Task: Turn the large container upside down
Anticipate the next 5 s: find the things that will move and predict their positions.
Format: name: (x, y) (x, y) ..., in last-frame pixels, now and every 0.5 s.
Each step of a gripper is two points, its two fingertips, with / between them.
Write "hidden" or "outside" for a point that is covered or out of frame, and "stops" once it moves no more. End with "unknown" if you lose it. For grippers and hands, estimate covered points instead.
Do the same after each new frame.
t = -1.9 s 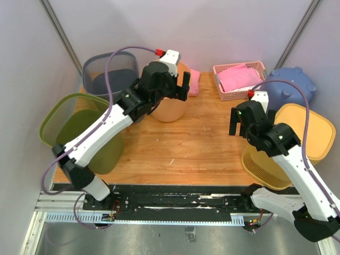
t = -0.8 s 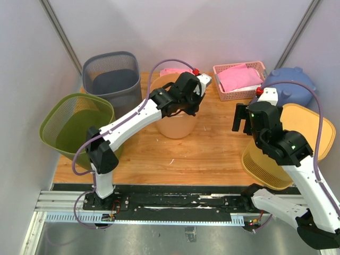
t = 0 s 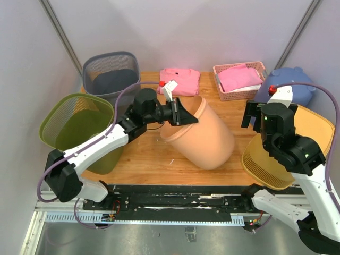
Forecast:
peach plastic bucket: (199, 132) (198, 135) (199, 131) (198, 126) (202, 122) (200, 117) (196, 115) (195, 115) (193, 112) (192, 110) (199, 110)
robot's left gripper: (197, 120)/(197, 120) (178, 124)/(190, 125) (166, 121)/(178, 124) (170, 122)/(177, 124) (172, 123)/(177, 125) (173, 126)/(177, 127) (164, 125)/(177, 129) (158, 109)/(174, 112) (167, 106)/(175, 107) (166, 108)/(171, 109) (168, 118)/(173, 119)
robot's right gripper: (248, 113)/(275, 115) (223, 126)/(246, 124) (221, 130)/(240, 135) (213, 128)/(228, 135) (216, 125)/(229, 134) (215, 126)/(229, 133) (218, 117)/(234, 122) (219, 107)/(236, 111) (211, 106)/(225, 111) (208, 107)/(219, 113) (213, 107)/(224, 110)

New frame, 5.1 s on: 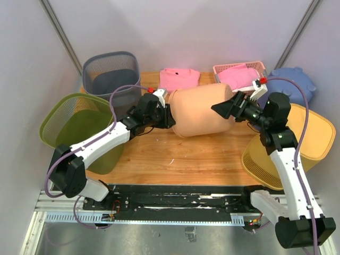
peach plastic bucket: (202, 110) (220, 117) (222, 120) (221, 121) (219, 117) (213, 116) (208, 115) (209, 114) (207, 115) (204, 117) (202, 115)
robot's left gripper: (170, 122)/(176, 122) (177, 123)/(183, 124) (182, 102)/(199, 107) (188, 103)/(204, 108) (193, 111)/(198, 113) (178, 115)/(188, 119) (177, 97)/(194, 104) (183, 100)/(192, 103) (182, 107)/(186, 109) (176, 112)/(180, 114) (174, 111)/(178, 113)
robot's right gripper: (212, 107)/(223, 108) (201, 112)/(214, 112) (232, 106)/(253, 110) (232, 110)/(254, 113) (237, 109)/(258, 114) (236, 112)/(257, 117) (233, 111)/(253, 116) (232, 113)/(251, 118) (230, 113)/(249, 118) (225, 114)/(242, 120) (217, 113)/(229, 121)

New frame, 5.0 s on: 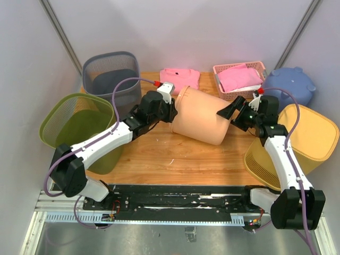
peach plastic bucket: (201, 115) (205, 112) (207, 111) (200, 107) (185, 103) (183, 104) (208, 111) (224, 115) (226, 115) (233, 105) (231, 106)
robot's left gripper: (174, 111)/(178, 113) (174, 117)/(178, 118) (178, 130)/(181, 131) (184, 128)/(191, 130) (166, 100)/(182, 102) (159, 81)/(177, 79) (185, 96)/(201, 97) (199, 92)/(214, 93) (140, 63)/(162, 62) (128, 76)/(151, 75) (134, 76)/(153, 75)
robot's right gripper: (217, 112)/(229, 121) (220, 109)/(231, 116) (210, 107)/(221, 110) (195, 113)/(208, 115) (220, 108)/(240, 108) (225, 111)/(246, 112) (228, 112)/(250, 113) (228, 117)/(250, 115) (194, 129)/(210, 120) (204, 113)/(223, 108) (203, 110)/(223, 105)

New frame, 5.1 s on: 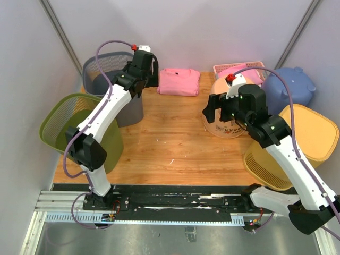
grey mesh bin: (113, 87) (127, 91) (159, 99) (171, 110) (169, 114) (167, 116) (163, 114) (161, 114) (159, 117) (149, 113) (133, 106)
robot's left gripper: (137, 80)/(153, 80) (149, 81)/(150, 82) (163, 86)/(164, 86) (162, 97)/(165, 97) (140, 97)/(156, 99) (139, 96)/(155, 97) (136, 94)/(152, 94) (132, 86)/(149, 85) (152, 88)/(166, 87) (153, 78)/(169, 77) (133, 43)/(152, 39)
robot's right gripper: (204, 111)/(224, 106) (209, 111)/(230, 107) (214, 108)/(236, 105) (212, 110)/(233, 107) (203, 122)/(221, 123) (188, 122)/(201, 126) (182, 115)/(194, 119) (176, 98)/(188, 101) (165, 96)/(176, 95) (153, 88)/(164, 87) (143, 87)/(156, 87)

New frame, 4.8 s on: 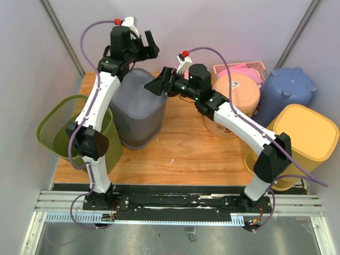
grey mesh bin: (137, 107) (125, 103) (122, 103) (122, 103) (122, 103) (122, 103) (119, 83) (119, 79) stops
green mesh bin: (81, 135) (79, 135) (79, 135) (79, 135) (79, 135) (79, 135) (79, 135) (79, 135) (79, 135) (89, 137) (128, 126)
robot's left gripper: (140, 52)/(158, 49) (130, 55)/(149, 53) (121, 96)/(141, 96) (123, 98)/(138, 97) (113, 102)/(133, 101) (125, 116)/(144, 117) (126, 89)/(145, 89) (118, 87)/(140, 86) (99, 120)/(121, 116) (120, 123)/(121, 123) (154, 109)/(155, 109)
robot's right gripper: (145, 86)/(158, 86) (154, 94)/(168, 92) (196, 114)/(216, 110) (200, 115)/(221, 112) (203, 114)/(224, 111) (202, 114)/(223, 111) (204, 116)/(225, 113) (207, 118)/(228, 116) (202, 120)/(222, 116) (203, 119)/(224, 115) (219, 106)/(243, 104)

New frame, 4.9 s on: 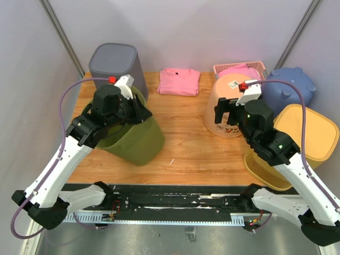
green mesh bin: (122, 125) (182, 133) (178, 139) (178, 138) (175, 135) (172, 132) (171, 130) (168, 129) (166, 128) (166, 128) (161, 126)
robot's left gripper: (151, 113)/(152, 113) (171, 109)/(172, 108) (153, 118)/(158, 113) (138, 104)/(154, 100) (126, 98)/(144, 96) (124, 110)/(142, 109) (126, 124)/(143, 123) (130, 121)/(146, 119) (133, 120)/(148, 118) (119, 111)/(137, 109) (121, 116)/(138, 112)
robot's right gripper: (216, 107)/(240, 104) (226, 106)/(251, 104) (217, 112)/(240, 109) (203, 127)/(219, 129) (200, 122)/(216, 126) (199, 110)/(215, 115) (203, 126)/(217, 129) (195, 124)/(204, 127) (196, 114)/(202, 113) (197, 130)/(208, 134) (190, 127)/(198, 131)

